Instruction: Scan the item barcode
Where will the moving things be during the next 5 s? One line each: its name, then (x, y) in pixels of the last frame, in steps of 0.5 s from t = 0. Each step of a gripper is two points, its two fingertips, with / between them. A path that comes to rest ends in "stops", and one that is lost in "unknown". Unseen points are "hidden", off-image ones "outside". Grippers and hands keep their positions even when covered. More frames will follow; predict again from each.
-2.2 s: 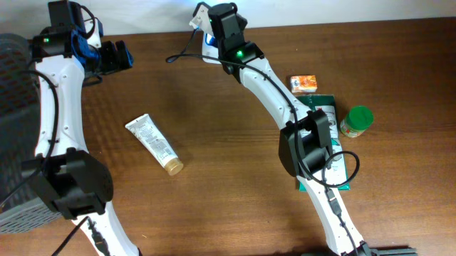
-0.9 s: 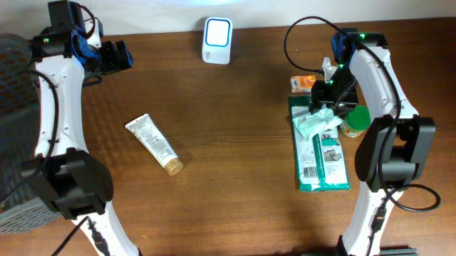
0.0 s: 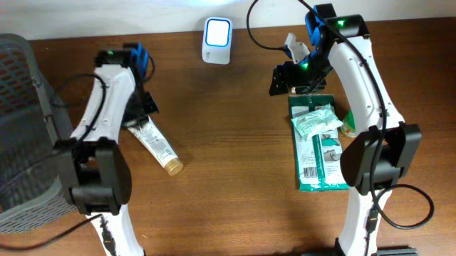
white tube with gold cap: (154, 144) (170, 139) (188, 136) (195, 134) (195, 134) (201, 128) (202, 124) (202, 123) (203, 123) (209, 121) (218, 122)
robot's left gripper: (138, 127)/(138, 127) (157, 144)/(157, 144) (183, 137)/(183, 137) (125, 71)/(125, 71) (88, 32)/(124, 28) (88, 38)/(127, 33) stops
robot's right gripper: (272, 93)/(294, 92) (272, 94)/(294, 92) (251, 119)/(269, 120) (206, 127)/(213, 125) (171, 160)/(179, 155) (220, 141)/(232, 137) (206, 113)/(221, 110) (191, 132)/(208, 136) (197, 132)/(203, 134) (214, 132)/(215, 132) (219, 130)/(226, 129)

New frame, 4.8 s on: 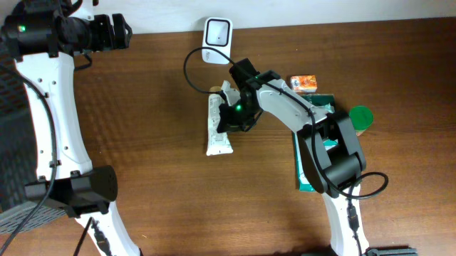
white tube with gold cap: (218, 122) (217, 122) (234, 104) (244, 82) (242, 62) (239, 41) (236, 25) (231, 28) (321, 109) (349, 137) (354, 143)
small mint-green packet: (316, 122) (316, 122) (316, 122) (316, 122) (316, 122) (316, 122) (316, 122) (316, 122) (316, 122) (307, 122) (306, 122)
robot's right gripper: (220, 130)/(220, 130) (212, 127)/(224, 127) (229, 120)/(229, 120) (245, 89)/(245, 89) (243, 15)/(244, 15) (243, 28)/(243, 28) (241, 31)/(241, 31) (243, 36)/(243, 35) (320, 104)/(320, 104) (319, 131)/(354, 132) (328, 85)/(373, 82)

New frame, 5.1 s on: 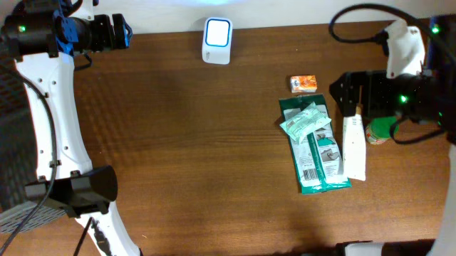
robot's left gripper: (88, 38)/(127, 33) (88, 38)/(127, 33) (88, 38)/(128, 33) (88, 38)/(127, 33) (88, 38)/(127, 33) (88, 38)/(128, 33) (54, 60)/(104, 54) (91, 146)/(133, 141) (102, 169)/(141, 162) stops
robot's right gripper: (333, 88)/(379, 84) (376, 126)/(437, 115) (349, 134)/(400, 126) (321, 147)/(361, 140) (314, 155)/(351, 149) stops

